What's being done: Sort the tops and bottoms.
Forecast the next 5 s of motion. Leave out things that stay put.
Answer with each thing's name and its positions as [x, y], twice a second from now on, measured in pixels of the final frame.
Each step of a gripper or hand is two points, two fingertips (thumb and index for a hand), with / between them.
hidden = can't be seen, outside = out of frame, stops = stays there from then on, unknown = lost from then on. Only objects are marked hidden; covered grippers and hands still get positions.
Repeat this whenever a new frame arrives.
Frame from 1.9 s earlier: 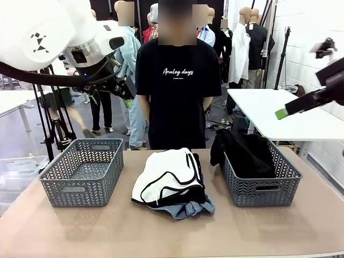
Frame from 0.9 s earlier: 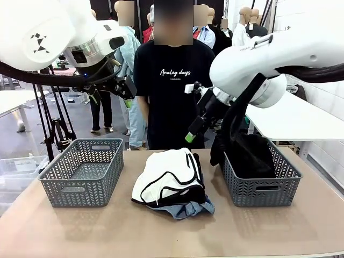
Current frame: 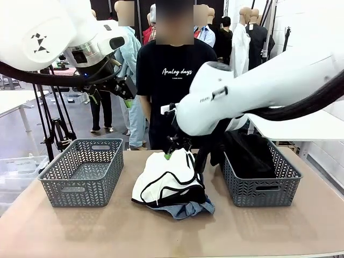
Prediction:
white top with black trim: [168, 176] [168, 176] [168, 176] [168, 176] [167, 177] [167, 177] [168, 171] [170, 161] [175, 146] [175, 124] [175, 118]
robot's right gripper: [185, 149]/[167, 156] [184, 157]/[165, 164] [174, 159]/[154, 166] [174, 165]/[155, 171] [172, 170]/[161, 174] [167, 172]/[167, 172] [172, 149]/[172, 149] [178, 119]/[178, 119] [179, 119]/[179, 119] [179, 63]/[179, 63] [179, 64]/[178, 64]

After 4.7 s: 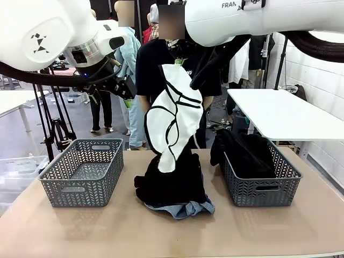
white top with black trim: [174, 117] [176, 118] [178, 118] [178, 118] [175, 118] [173, 118] [183, 112] [199, 97] [216, 89] [239, 109] [245, 115]
hand on the right: outside outside outside outside [245, 117]/[251, 124] [256, 95]/[262, 105] [254, 101]/[260, 114] [252, 101]/[257, 113] [250, 100]/[255, 112] outside outside
robot's right gripper: [178, 64]/[178, 64] [179, 64]/[178, 64] [179, 64]/[178, 64] [179, 64]/[178, 64] [179, 64]/[178, 64] [179, 64]/[178, 64] [179, 64]/[178, 64] [183, 58]/[182, 58] [235, 26]/[235, 26] [256, 68]/[256, 68] [255, 58]/[254, 58]

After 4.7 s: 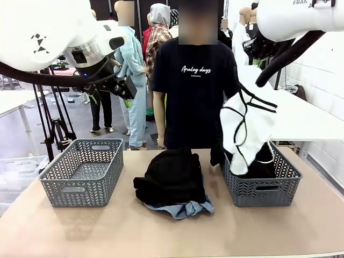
white top with black trim: [248, 117] [243, 113] [255, 146] [255, 161] stops
robot's right gripper: [255, 64]/[255, 64] [257, 61]/[256, 61] [260, 98]/[260, 98] [251, 139]/[251, 139] [253, 160]/[252, 160] [253, 163]/[253, 163] [257, 156]/[250, 157] [268, 149]/[248, 151] [270, 143]/[246, 146] stops

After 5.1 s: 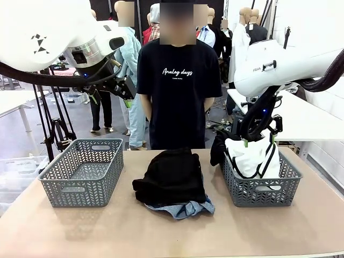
robot's left gripper: [128, 104]/[101, 100] [128, 104]/[101, 100] [128, 104]/[101, 100] [128, 104]/[101, 100] [129, 104]/[101, 100] [129, 104]/[101, 100] [129, 104]/[101, 100] [144, 115]/[116, 111] [151, 150]/[126, 151] [156, 159]/[132, 157] [165, 162]/[142, 161]
robot's right gripper: [271, 144]/[246, 146] [271, 144]/[246, 146] [266, 134]/[242, 138] [272, 119]/[252, 124] [284, 122]/[271, 131] [286, 108]/[272, 119] [290, 107]/[274, 118] stops

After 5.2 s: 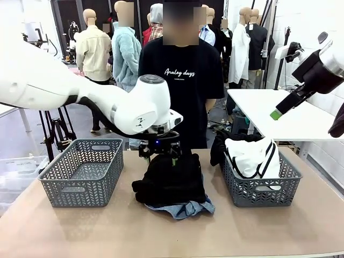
black garment: [171, 179] [171, 179] [171, 179] [171, 179] [171, 179] [171, 180] [171, 180] [172, 179] [176, 176] [180, 152] [183, 135]
robot's left gripper: [172, 164]/[149, 163] [179, 159]/[157, 162] [180, 161]/[159, 167] [179, 163]/[159, 169] [178, 166]/[159, 173] [176, 170]/[165, 174] [171, 171]/[170, 172] [170, 170]/[170, 170] [177, 159]/[176, 160] [184, 111]/[184, 112] [186, 83]/[185, 83]

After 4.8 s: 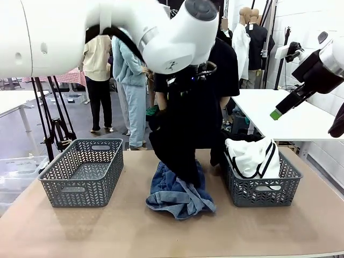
black garment: [182, 137] [184, 133] [187, 128] stops
hand on the right: outside outside outside outside [235, 131]/[238, 135] [251, 120]/[254, 124] [253, 115]/[258, 123] [256, 111]/[262, 122] stops
robot's left gripper: [184, 92]/[183, 92] [189, 77]/[188, 78] [189, 81]/[188, 81] [189, 81]/[188, 81] [189, 81]/[188, 81] [189, 81]/[188, 81] [189, 81]/[188, 81] [189, 81]/[188, 81] [189, 81]/[188, 81] [189, 81]/[188, 81] [201, 80]/[200, 80]
robot's right gripper: [290, 107]/[273, 117] [290, 107]/[273, 117] [290, 107]/[273, 117] [290, 107]/[273, 117] [290, 107]/[273, 117] [290, 107]/[273, 117] [290, 107]/[273, 117] [290, 107]/[273, 117] [291, 104]/[275, 115] [338, 82]/[318, 93] outside/[331, 100]

